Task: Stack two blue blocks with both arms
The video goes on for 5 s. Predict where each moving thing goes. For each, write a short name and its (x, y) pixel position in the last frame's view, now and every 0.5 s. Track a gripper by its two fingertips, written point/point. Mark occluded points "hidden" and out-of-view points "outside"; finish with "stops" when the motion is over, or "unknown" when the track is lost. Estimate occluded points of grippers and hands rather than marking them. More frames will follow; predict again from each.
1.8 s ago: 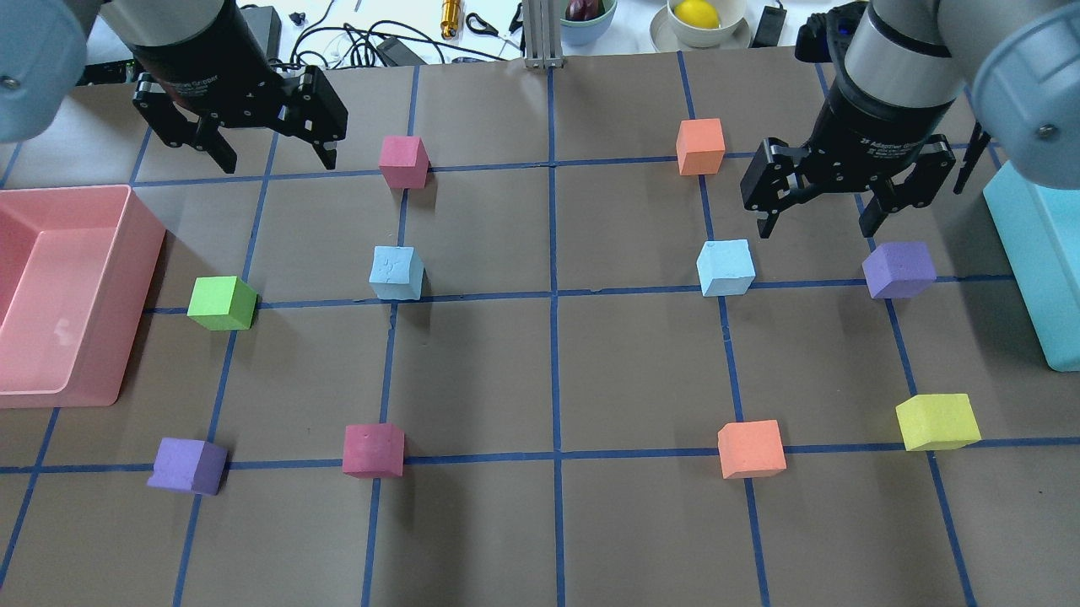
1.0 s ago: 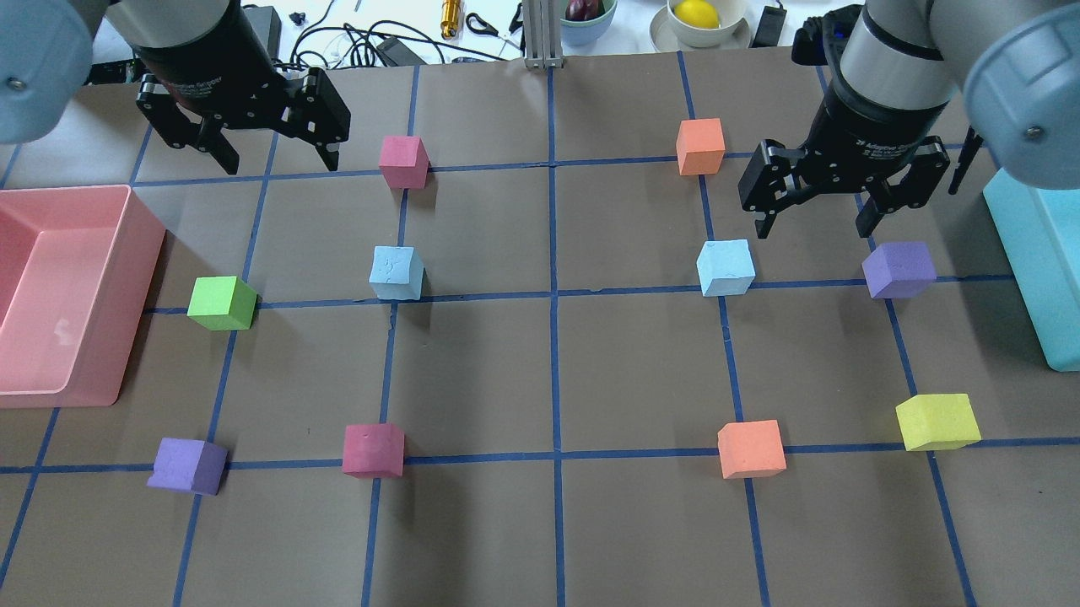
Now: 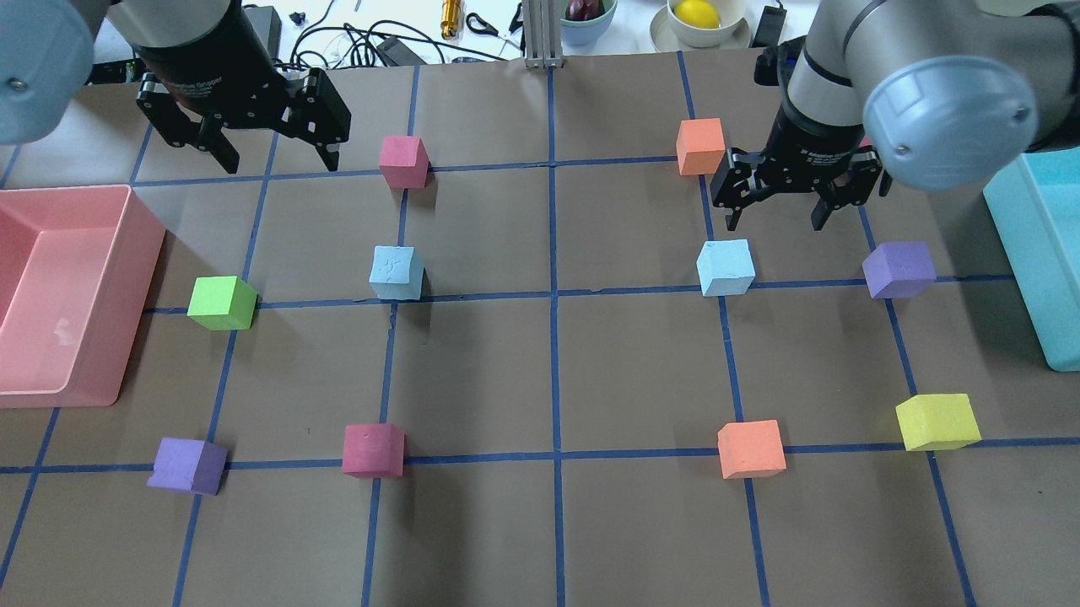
light blue block: (726, 266) (726, 266) (726, 266) (726, 266) (701, 267) (636, 268) (571, 270) (553, 274) (548, 281) stops
robot's left gripper: (240, 167)/(332, 164) (240, 166)/(332, 164) (237, 166)/(328, 163) (234, 166)/(325, 163) (233, 166)/(325, 164) (234, 166)/(325, 163) (232, 166)/(324, 163) (233, 166)/(324, 163) (235, 167)/(327, 164) (265, 186)/(348, 184) (317, 217)/(385, 217)
robot's right gripper: (724, 218)/(798, 217) (703, 235)/(766, 230) (698, 251)/(757, 243) (697, 259)/(753, 251) (707, 254)/(742, 249) (636, 238)/(672, 239) (556, 253)/(590, 255) (535, 263)/(568, 265) (537, 271)/(569, 273) (525, 265)/(582, 272) (551, 220)/(612, 225)

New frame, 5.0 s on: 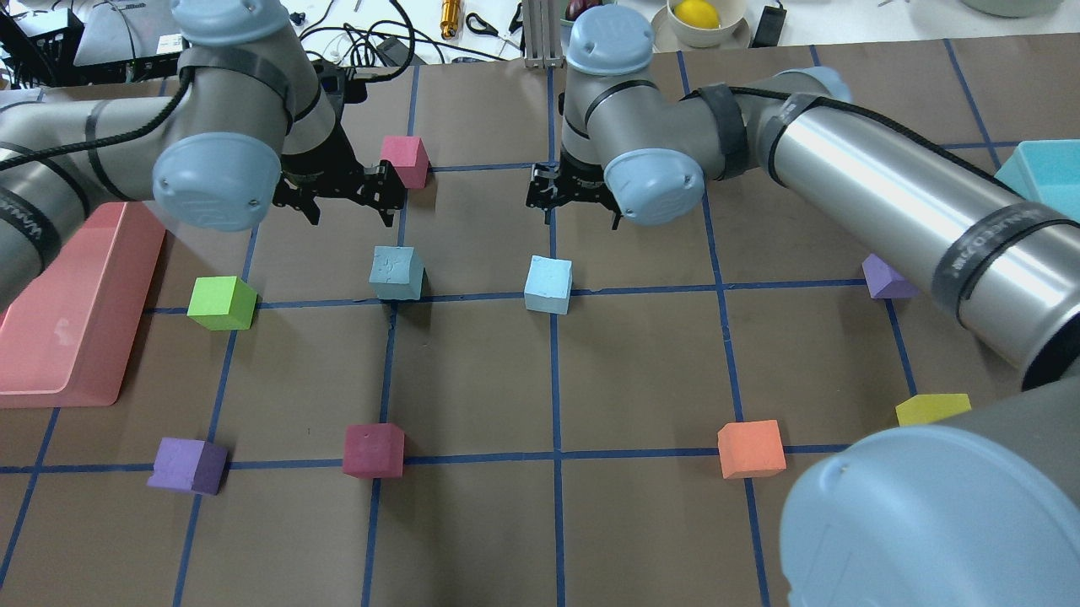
light blue block: (397, 273) (397, 273) (397, 273) (403, 265) (469, 241) (525, 237) (546, 251) (550, 258) stops
robot's left gripper: (319, 218)/(386, 219) (350, 252)/(410, 253) (365, 269)/(418, 271) (383, 262)/(414, 263) (447, 234)/(476, 233) (511, 231)/(542, 229) (531, 246)/(562, 246) (532, 254)/(563, 254) (527, 258)/(572, 257) (518, 248)/(577, 246) (446, 180)/(515, 178)
robot's right gripper: (554, 217)/(615, 222) (643, 175)/(711, 174) (709, 189)/(790, 182) (721, 193)/(804, 187) (726, 193)/(810, 187) (750, 202)/(835, 199) (775, 223)/(864, 216) (784, 222)/(875, 213) (770, 215)/(861, 210) stops

